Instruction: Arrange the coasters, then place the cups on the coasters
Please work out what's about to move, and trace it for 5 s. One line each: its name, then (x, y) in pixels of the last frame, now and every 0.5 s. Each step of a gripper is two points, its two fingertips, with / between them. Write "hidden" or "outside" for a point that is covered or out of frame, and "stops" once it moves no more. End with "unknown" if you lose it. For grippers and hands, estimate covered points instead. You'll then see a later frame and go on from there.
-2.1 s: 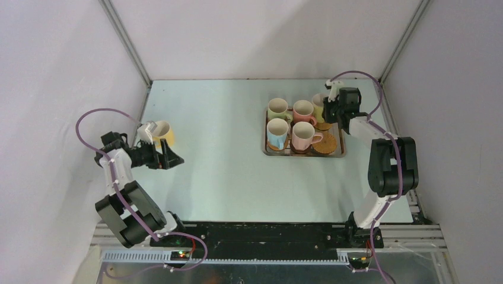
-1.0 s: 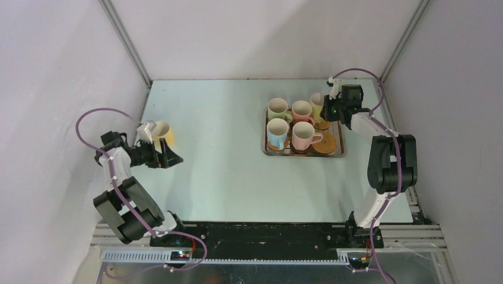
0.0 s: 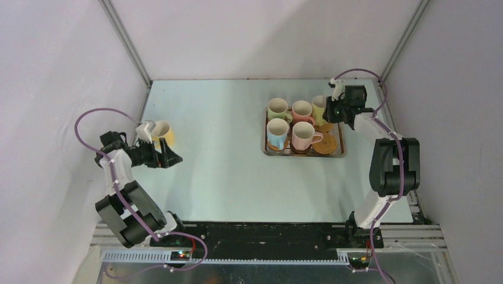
yellow mug: (163, 134) (163, 134) (163, 134) (163, 134) (163, 134) (163, 134) (163, 134) (163, 134) (163, 134) (175, 134) (187, 133)
pale lime mug: (321, 110) (322, 111) (323, 115) (324, 119) stops
left gripper: (182, 159)/(162, 138) (182, 159)/(162, 138) (182, 159)/(162, 138) (182, 159)/(162, 138) (179, 158)/(161, 138) (169, 152)/(153, 132) (160, 145)/(146, 124) (164, 139)/(150, 118) (167, 134)/(153, 113) (177, 139)/(166, 119) (187, 143)/(182, 125)
right gripper: (323, 117)/(328, 122) (325, 118)/(330, 122) (324, 118)/(333, 123) (324, 124)/(337, 127) (328, 116)/(339, 125) (329, 120)/(342, 133) (329, 124)/(345, 139) stops

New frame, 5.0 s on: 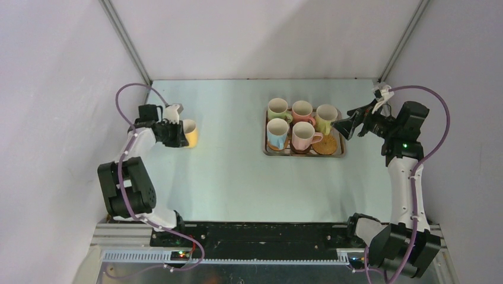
yellow mug: (187, 133) (210, 141) (233, 148) (243, 153) (241, 158) (241, 161) (245, 161) (250, 172) (254, 190) (254, 197) (255, 195)
left gripper: (188, 144)/(182, 126) (209, 147)/(206, 129) (229, 150)/(229, 132) (238, 158)/(240, 139) (235, 172)/(238, 150) (237, 180)/(241, 157) (244, 187)/(248, 161) (237, 177)/(235, 151) (222, 171)/(215, 149) (223, 187)/(220, 168) (227, 193)/(226, 175)
right gripper: (332, 124)/(348, 140) (331, 125)/(348, 140) (330, 125)/(347, 140) (330, 126)/(347, 141) (331, 126)/(348, 141) (331, 126)/(348, 141) (331, 126)/(348, 141) (327, 126)/(344, 141) (305, 140)/(319, 156) (275, 160)/(282, 185) (273, 165)/(284, 194)

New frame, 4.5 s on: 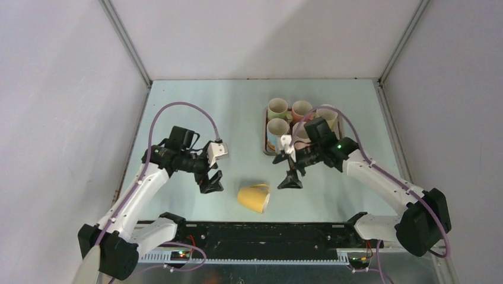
left gripper: (223, 189)/(220, 170) (227, 193)/(226, 175) (236, 194)/(239, 175) (242, 194)/(246, 174) (242, 193)/(248, 173) (240, 192)/(246, 174) (238, 198)/(245, 178) (237, 202)/(246, 181) (236, 205)/(246, 184) (236, 205)/(246, 184) (238, 196)/(245, 176)
right gripper: (273, 162)/(278, 187) (273, 165)/(284, 194) (269, 167)/(283, 196) (264, 172)/(275, 196) (265, 186)/(272, 204) (267, 185)/(275, 202) (270, 187)/(281, 202) (265, 187)/(275, 202) (259, 188)/(268, 202) (255, 187)/(263, 200) (254, 190)/(259, 201)

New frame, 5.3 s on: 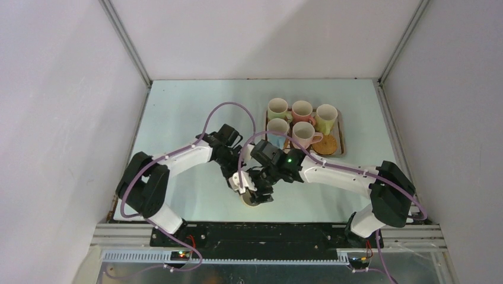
yellow mug: (251, 193) (253, 192) (254, 191) (254, 191) (253, 191) (261, 180) (318, 130) (330, 129) (329, 138) (329, 141) (326, 137)
left gripper: (237, 191)/(245, 172) (237, 178)/(242, 163) (231, 169)/(234, 153) (216, 170)/(218, 154) (209, 172)/(210, 158) stops
right gripper: (251, 193)/(255, 203) (251, 184)/(265, 189) (259, 180)/(279, 185) (263, 190)/(278, 200) (256, 193)/(265, 203) (269, 180)/(274, 186) (327, 142)/(333, 148) (338, 138)/(343, 145) (335, 143)/(339, 150) (332, 142)/(338, 152) (330, 140)/(335, 150)

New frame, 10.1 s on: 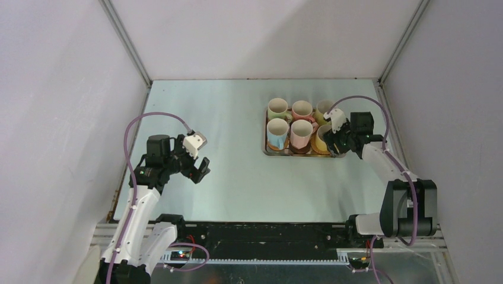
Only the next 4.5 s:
left gripper: (209, 170)/(207, 158) (209, 170)/(207, 158) (209, 170)/(207, 158) (210, 171)/(207, 158) (209, 170)/(207, 158) (209, 170)/(207, 158) (209, 170)/(207, 158) (203, 163)/(200, 155) (169, 133)/(138, 121) (165, 130)/(127, 115)
right gripper: (325, 140)/(336, 155) (338, 129)/(347, 150) (345, 122)/(348, 140) (344, 123)/(346, 142) (344, 122)/(346, 141) (345, 124)/(350, 145) (344, 125)/(349, 147) (345, 126)/(350, 147) (359, 111)/(391, 104) (355, 111)/(391, 96)

